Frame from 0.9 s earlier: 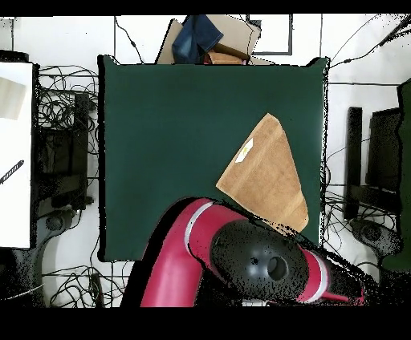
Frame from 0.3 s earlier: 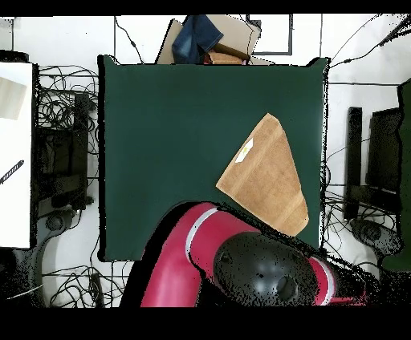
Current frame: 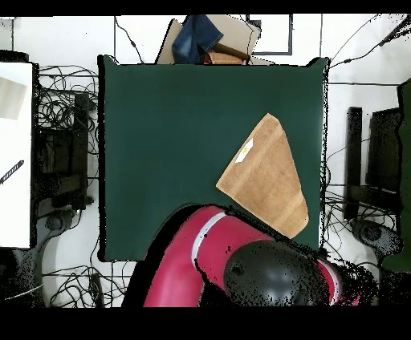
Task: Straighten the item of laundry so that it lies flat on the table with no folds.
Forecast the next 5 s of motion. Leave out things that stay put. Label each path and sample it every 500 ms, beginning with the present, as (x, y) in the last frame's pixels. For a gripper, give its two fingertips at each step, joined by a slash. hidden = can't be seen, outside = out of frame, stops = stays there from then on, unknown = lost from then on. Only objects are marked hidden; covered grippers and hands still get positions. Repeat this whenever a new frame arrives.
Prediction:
robot gripper: outside outside (289, 287)/(301, 295) (286, 273)/(297, 282) (284, 258)/(296, 268) (282, 249)/(294, 259) (279, 243)/(291, 253) (275, 236)/(287, 246) (274, 232)/(285, 242) (268, 226)/(280, 237) (261, 218)/(273, 228)

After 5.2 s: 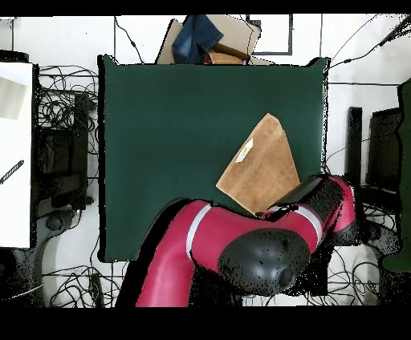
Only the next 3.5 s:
robot gripper: (258, 214)/(270, 225) (261, 205)/(272, 216) (262, 201)/(273, 212) (260, 201)/(271, 213) (259, 202)/(270, 214) (262, 202)/(272, 213) stops

